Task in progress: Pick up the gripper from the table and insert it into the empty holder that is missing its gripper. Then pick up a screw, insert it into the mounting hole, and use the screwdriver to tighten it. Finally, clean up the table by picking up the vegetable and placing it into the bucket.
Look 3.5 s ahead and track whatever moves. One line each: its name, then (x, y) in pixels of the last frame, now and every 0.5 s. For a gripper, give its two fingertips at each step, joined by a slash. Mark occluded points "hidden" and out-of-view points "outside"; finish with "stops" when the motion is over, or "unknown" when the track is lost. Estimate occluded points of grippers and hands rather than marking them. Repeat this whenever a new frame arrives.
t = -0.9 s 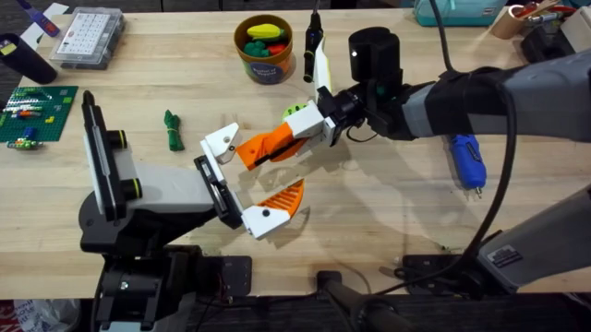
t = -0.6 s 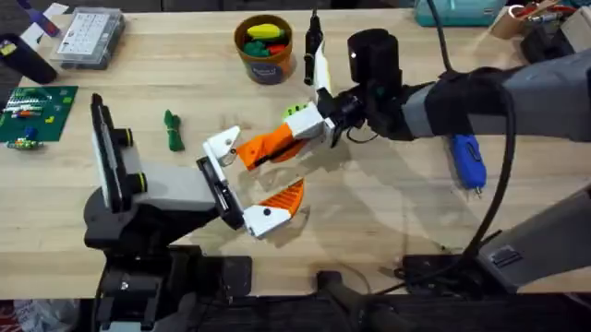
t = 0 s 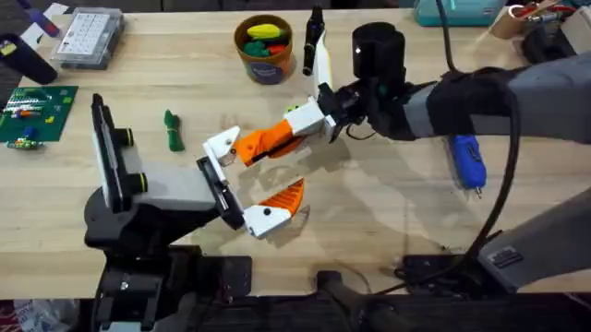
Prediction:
orange gripper finger: (256, 146) (256, 146) (253, 145) (248, 143) (243, 141) (237, 139) stops
right gripper: (247, 163)/(252, 163) (247, 163)/(252, 163) (243, 163)/(248, 163) (235, 162)/(240, 162) (227, 160)/(232, 161) (219, 159)/(224, 160) stops

